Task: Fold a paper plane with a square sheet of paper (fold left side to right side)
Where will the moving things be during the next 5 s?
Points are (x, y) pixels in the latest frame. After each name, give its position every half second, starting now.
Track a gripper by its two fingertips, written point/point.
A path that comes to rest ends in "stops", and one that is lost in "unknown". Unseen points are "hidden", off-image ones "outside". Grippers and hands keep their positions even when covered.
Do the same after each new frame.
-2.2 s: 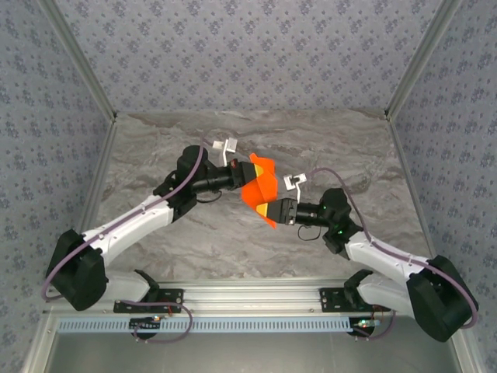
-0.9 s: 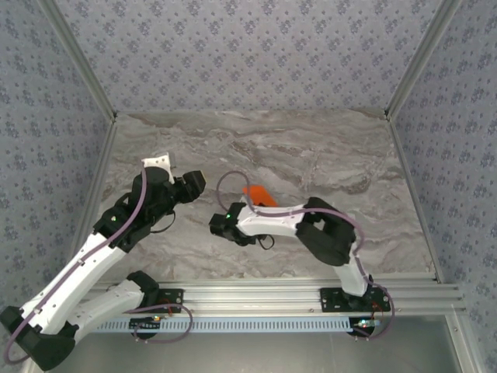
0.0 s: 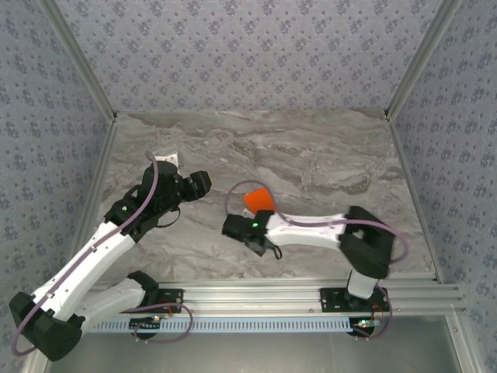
orange paper: (264, 213) (265, 213) (265, 213) (260, 208) (261, 205) (262, 207) (261, 212) (260, 219) (264, 224) stops
robot's left gripper: (188, 183)/(206, 177) (233, 200)/(247, 196) (248, 208)/(259, 203) (255, 205)/(256, 205) (255, 195)/(255, 195) (255, 199)/(255, 199) (253, 204)/(253, 204) (254, 210)/(254, 210) (242, 208)/(253, 207) (249, 229)/(263, 238) (259, 231)/(274, 242)
robot's right gripper: (261, 241)/(274, 223) (274, 218)/(297, 211) (280, 216)/(295, 218) (281, 217)/(298, 219) (277, 199)/(283, 201) (267, 199)/(268, 199) (268, 202)/(269, 202) (268, 208)/(269, 208) (275, 213)/(275, 213) stops

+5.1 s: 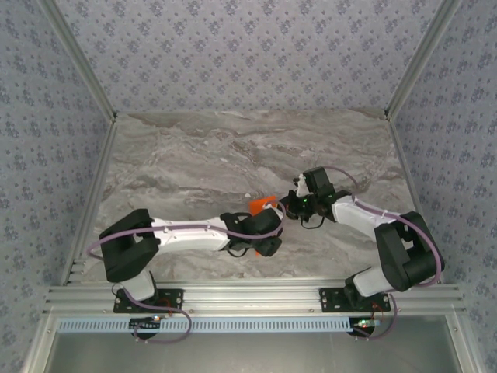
orange paper: (263, 222) (264, 221) (265, 221) (269, 219) (272, 216) (273, 211) stops
robot's left gripper: (258, 231)/(273, 242) (260, 232)/(270, 238) (263, 235)/(268, 238) (267, 233)/(269, 233) (271, 228)/(273, 228) (274, 222)/(275, 222) (275, 223)/(276, 223) (275, 222)/(276, 222) (273, 222)/(275, 222) (261, 216)/(267, 213) (262, 209)/(268, 206)
robot's right gripper: (275, 211)/(276, 211) (276, 212)/(276, 212) (277, 211)/(277, 212) (286, 194)/(298, 201) (293, 216)/(306, 222) (282, 216)/(294, 220) (277, 215)/(287, 220) (274, 209)/(283, 213) stops

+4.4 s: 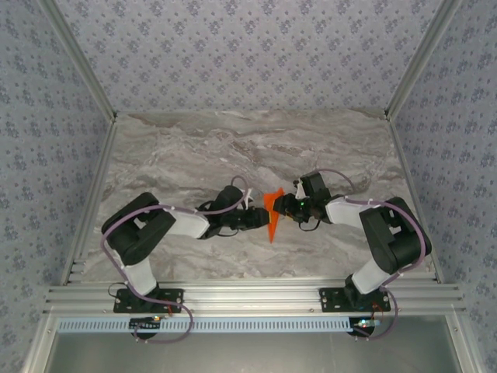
robot's left gripper: (264, 220)/(270, 219) (261, 209)/(267, 206) (267, 208)/(270, 207) stops
robot's right gripper: (273, 209)/(282, 214) (273, 209)/(282, 214) (273, 209)/(282, 214) (277, 203)/(286, 209) (273, 198)/(282, 204) (272, 199)/(281, 205) (271, 200)/(281, 206) (271, 200)/(280, 206) (272, 200)/(282, 205) (272, 193)/(275, 195) (273, 198)/(276, 199)

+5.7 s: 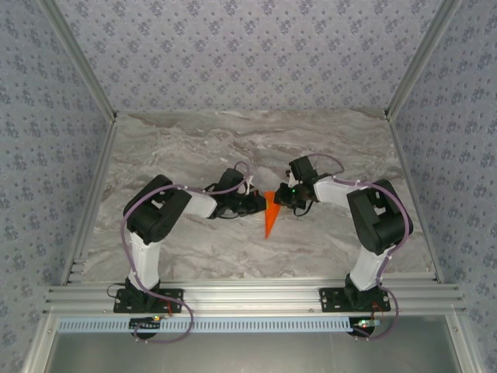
robot's left gripper: (268, 207)/(268, 207) (263, 205)/(268, 204) (274, 213)/(278, 212) (277, 220)/(281, 219) (275, 223)/(279, 223) (274, 226)/(278, 225) (272, 228)/(276, 227) stops

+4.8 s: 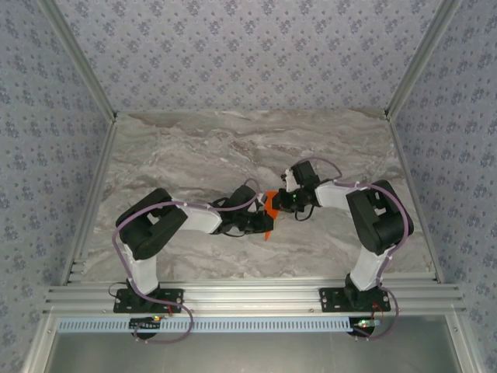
orange paper: (272, 210) (275, 204) (278, 198) (283, 190) (275, 200) stops
robot's left gripper: (272, 228)/(273, 228) (272, 228)/(273, 228) (272, 228)/(273, 228) (268, 230)/(270, 230) (280, 209)/(283, 208) (278, 220)/(282, 220) (276, 224)/(277, 224) stops
robot's right gripper: (273, 206)/(274, 207) (277, 200)/(278, 201) (283, 188)/(285, 189) (290, 179)/(292, 179) (280, 188)/(282, 188) (280, 188)/(282, 188) (282, 188)/(285, 189) (277, 197)/(279, 197) (277, 193)/(279, 193) (280, 186)/(282, 187) (287, 176)/(289, 176)

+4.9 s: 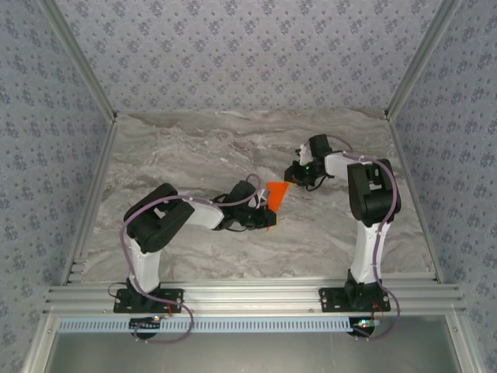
orange paper: (275, 200) (274, 201) (274, 202) (273, 202) (273, 202) (273, 202) (273, 201) (273, 201) (273, 201) (259, 193) (266, 206)
robot's left gripper: (276, 223)/(277, 223) (275, 224)/(277, 223) (274, 225)/(275, 224) (277, 220)/(280, 219) (272, 227)/(274, 227) (269, 231)/(271, 230) (262, 239)/(264, 239) (243, 220)/(252, 219) (237, 221)/(246, 220) (229, 216)/(239, 215) (217, 215)/(232, 213)
robot's right gripper: (284, 180)/(286, 181) (288, 176)/(290, 177) (274, 196)/(276, 197) (274, 196)/(276, 197) (273, 196)/(276, 197) (274, 196)/(276, 197) (274, 188)/(280, 190) (272, 193)/(287, 194) (278, 209)/(278, 209) (272, 210)/(272, 210) (282, 218)/(291, 219)

